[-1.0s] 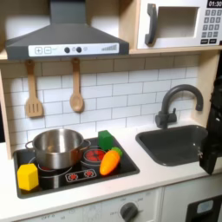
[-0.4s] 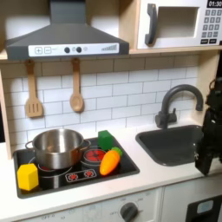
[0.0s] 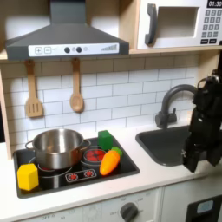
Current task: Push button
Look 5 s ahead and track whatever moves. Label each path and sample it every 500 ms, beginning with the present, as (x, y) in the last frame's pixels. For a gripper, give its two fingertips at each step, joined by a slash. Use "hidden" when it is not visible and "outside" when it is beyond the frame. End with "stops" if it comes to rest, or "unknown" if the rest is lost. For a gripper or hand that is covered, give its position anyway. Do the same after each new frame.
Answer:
gripper: (192, 176)/(210, 170) (174, 160)/(182, 156) (155, 137)/(155, 137) (134, 118)/(134, 118) (118, 104)/(118, 104) (110, 90)/(110, 90) (98, 76)/(98, 76) (93, 69)/(93, 69) (90, 58)/(90, 58) (86, 57)/(86, 57) (82, 56)/(82, 56)

